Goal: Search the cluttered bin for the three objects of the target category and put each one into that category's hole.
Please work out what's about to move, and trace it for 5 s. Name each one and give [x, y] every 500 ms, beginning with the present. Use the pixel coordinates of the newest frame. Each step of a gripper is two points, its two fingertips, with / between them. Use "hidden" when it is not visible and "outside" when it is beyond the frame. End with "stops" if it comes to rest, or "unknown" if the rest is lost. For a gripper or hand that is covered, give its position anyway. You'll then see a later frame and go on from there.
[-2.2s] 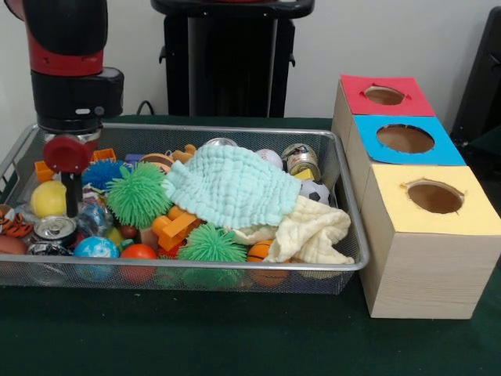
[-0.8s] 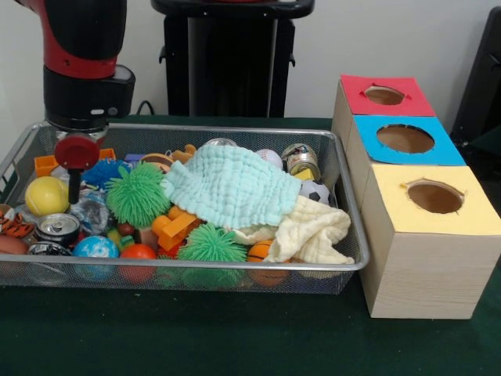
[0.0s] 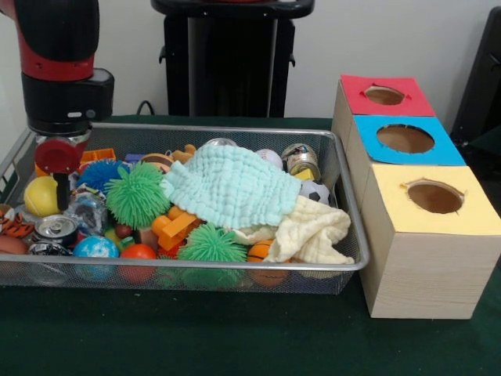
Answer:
crushed clear plastic bottle: [87, 214] [90, 216] [93, 217] [94, 216] [92, 217] [93, 218] [93, 212] [96, 198] [121, 160] [177, 135] [249, 120]
green spiky ball: [137, 195] [137, 195] [138, 195] [137, 195] [135, 195] [136, 193] [142, 194] [138, 199] [99, 212] stops
gripper: [60, 203]/[60, 203] [63, 206]/[63, 206] [71, 208]/[71, 208] [73, 210]/[74, 205] [83, 216]/[85, 202] [84, 214]/[85, 207] [88, 213]/[88, 209] [83, 195]/[82, 191] [99, 152]/[96, 149] [157, 121]/[153, 118] [225, 104]/[219, 100]

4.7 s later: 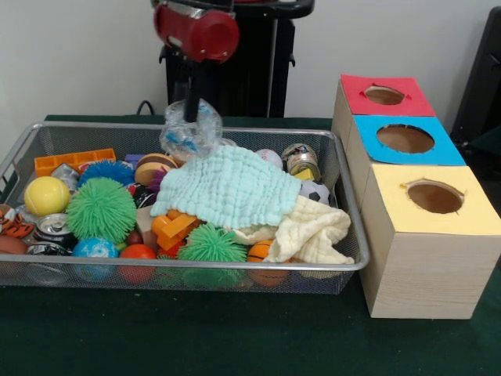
crushed clear plastic bottle: [191, 132] [274, 116] [354, 112] [365, 114] [373, 114] [396, 112] [408, 115] [418, 119] hidden hidden hidden
gripper: [176, 116]/[171, 113] [253, 99]/[247, 95] [342, 91]/[334, 88] [359, 97]/[351, 95] [359, 98]/[352, 95] [385, 96]/[378, 92] [398, 101]/[391, 98] [409, 106]/[402, 103] [418, 114]/[396, 103] [399, 119]/[379, 107] [339, 111]/[322, 99]

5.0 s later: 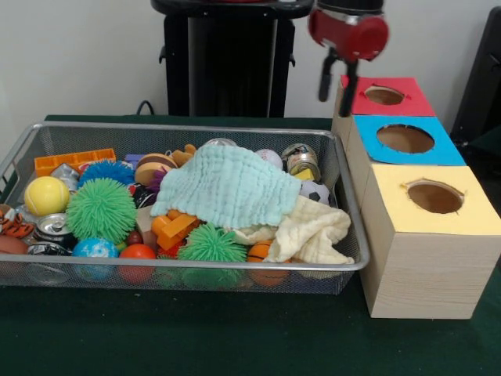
gripper: [339, 111]/[322, 99] [177, 108]/[172, 96] [47, 133]/[52, 120] [15, 173]/[20, 158] [6, 211]/[10, 196] outside/[3, 227] [8, 245]/[11, 230] [3, 236]/[4, 222] [19, 238]/[18, 223] [48, 228]/[45, 213] [56, 227]/[52, 212]

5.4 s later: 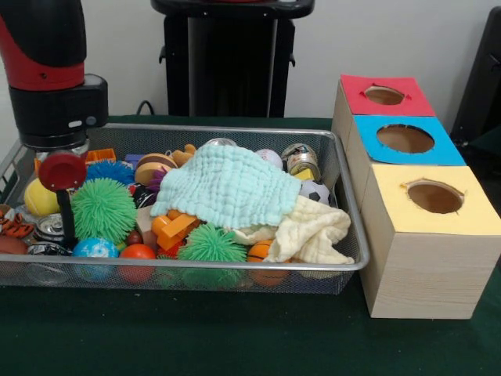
green spiky ball: [102, 211] [99, 213] [97, 213] [97, 213] [97, 213] [97, 213] [97, 213] [98, 213] [104, 212] [110, 211] [113, 211]
yellow tennis ball: [46, 197] [37, 189] [32, 185] stops
gripper: [66, 232]/[61, 217] [47, 225]/[43, 210] outside outside outside outside [6, 216]/[7, 203] [30, 227]/[30, 214] [34, 232]/[34, 218] [45, 239]/[44, 225] [45, 239]/[42, 224]

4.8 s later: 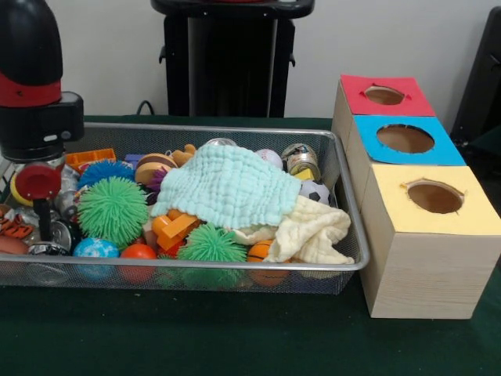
yellow tennis ball: [31, 187] [32, 188] [33, 187] [34, 186] [34, 185] [34, 182] [37, 179] [41, 178] stops
crushed dark soda can: [58, 237] [59, 236] [60, 233] [59, 232] [58, 232] [57, 234] [57, 231] stops
gripper: [45, 240]/[43, 226] [44, 238]/[42, 223] [46, 236]/[43, 221] [46, 232]/[43, 217] [40, 232]/[36, 215] [38, 235]/[33, 217] [39, 232]/[33, 214] [41, 217]/[35, 198] [36, 215]/[30, 196] [34, 222]/[29, 202] [35, 222]/[29, 203]

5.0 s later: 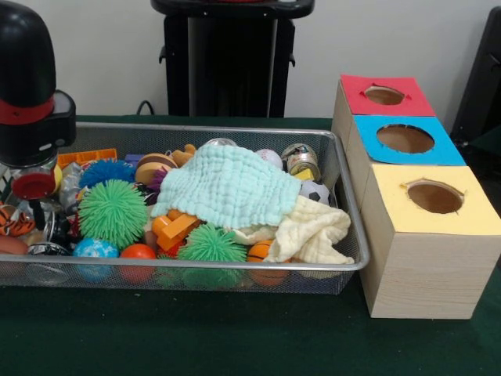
gripper: [35, 222]/[29, 203] [35, 225]/[32, 207] [36, 227]/[34, 209] [32, 233]/[31, 216] [32, 232]/[31, 215] [35, 228]/[33, 211] [42, 217]/[40, 201] [40, 218]/[39, 202] [43, 216]/[42, 209] [44, 215]/[43, 209] [44, 207]/[44, 205]

